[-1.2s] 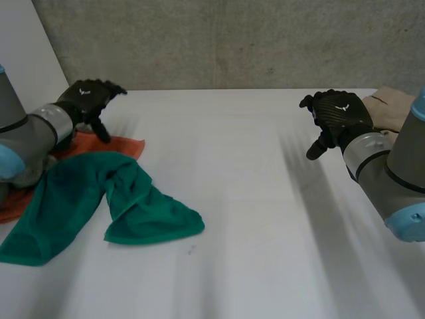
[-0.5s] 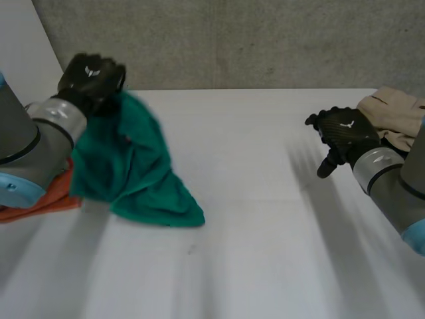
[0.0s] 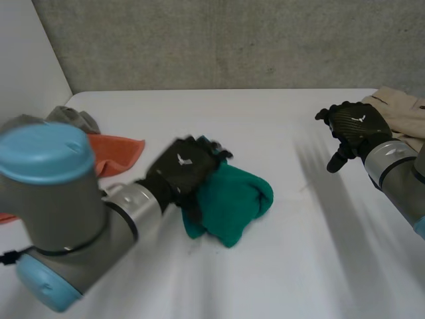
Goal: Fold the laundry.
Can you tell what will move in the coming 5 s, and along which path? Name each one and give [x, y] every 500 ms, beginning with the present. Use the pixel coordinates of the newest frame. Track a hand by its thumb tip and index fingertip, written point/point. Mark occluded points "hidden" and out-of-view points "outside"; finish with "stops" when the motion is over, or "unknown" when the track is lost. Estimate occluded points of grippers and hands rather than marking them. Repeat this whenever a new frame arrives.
green towel: [219, 193] [216, 174] [210, 115] [220, 155] [223, 165] [228, 172] [239, 166] [234, 153] [232, 166] [230, 164] [227, 163]
left robot hand: [198, 220]/[231, 156] [159, 162]/[181, 115] [154, 86]/[162, 69] [164, 170]/[176, 149] [148, 190]/[157, 170] [133, 189]/[140, 170] [126, 108]/[135, 90] [126, 115]/[134, 99] [127, 166]/[135, 149] [115, 164]/[123, 146] [104, 163]/[112, 143]
right robot hand: [330, 169]/[317, 118] [282, 187]/[267, 143] [274, 105]/[266, 84] [274, 169]/[260, 146] [277, 182]/[263, 160] [283, 181]/[269, 162] [297, 125]/[286, 114] [303, 141]/[286, 109] [306, 193]/[279, 140] [299, 167]/[280, 136] [292, 141]/[281, 132]

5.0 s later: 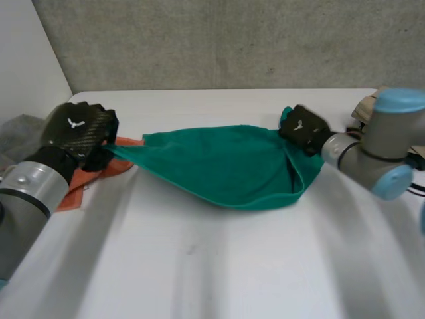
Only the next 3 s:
green towel: [227, 163] [225, 150] [223, 138] [227, 148] [244, 187] [225, 44] [227, 142]
left robot hand: [104, 163]/[112, 143] [99, 150]/[107, 132] [95, 136]/[102, 121] [87, 150]/[97, 136] [73, 250]/[93, 232] outside [108, 165]/[118, 150]
right robot hand: [292, 141]/[281, 132] [312, 134]/[302, 122] [333, 127]/[323, 113] [358, 143]/[346, 127] [397, 231]/[373, 214] outside [349, 158]/[339, 141]

